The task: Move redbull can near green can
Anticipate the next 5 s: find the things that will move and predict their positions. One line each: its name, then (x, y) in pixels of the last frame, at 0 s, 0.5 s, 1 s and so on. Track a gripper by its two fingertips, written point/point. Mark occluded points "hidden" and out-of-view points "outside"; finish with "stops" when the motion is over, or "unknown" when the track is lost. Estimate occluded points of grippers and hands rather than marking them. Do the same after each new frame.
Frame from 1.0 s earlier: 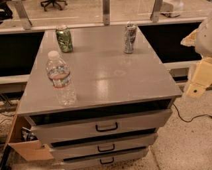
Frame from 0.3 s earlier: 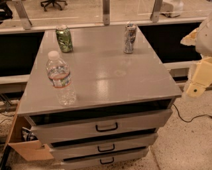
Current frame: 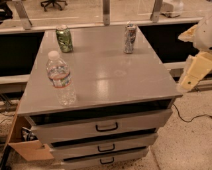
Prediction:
silver and blue Red Bull can: (130, 38) (130, 38) (130, 38) (130, 38) (130, 38) (130, 38) (130, 38) (131, 35) (132, 32) (123, 31) (106, 29)
robot gripper: (180, 90)/(179, 38) (162, 71)/(167, 28) (145, 54)/(155, 18) (134, 48)/(146, 19) (128, 45)/(138, 22) (123, 44)/(131, 26) (121, 41)/(127, 29) (123, 36)/(128, 28) (125, 32)/(128, 27) (117, 31)/(120, 26) (99, 28)/(103, 23)

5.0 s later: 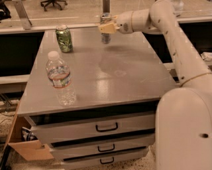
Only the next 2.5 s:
silver and blue Red Bull can: (106, 29) (92, 31) (80, 35) (76, 37) (74, 39) (73, 39)
robot gripper: (99, 28)/(103, 23) (86, 30)/(90, 25) (74, 34)/(78, 29) (69, 36)/(74, 31) (66, 38)/(72, 31) (65, 43)/(71, 28)

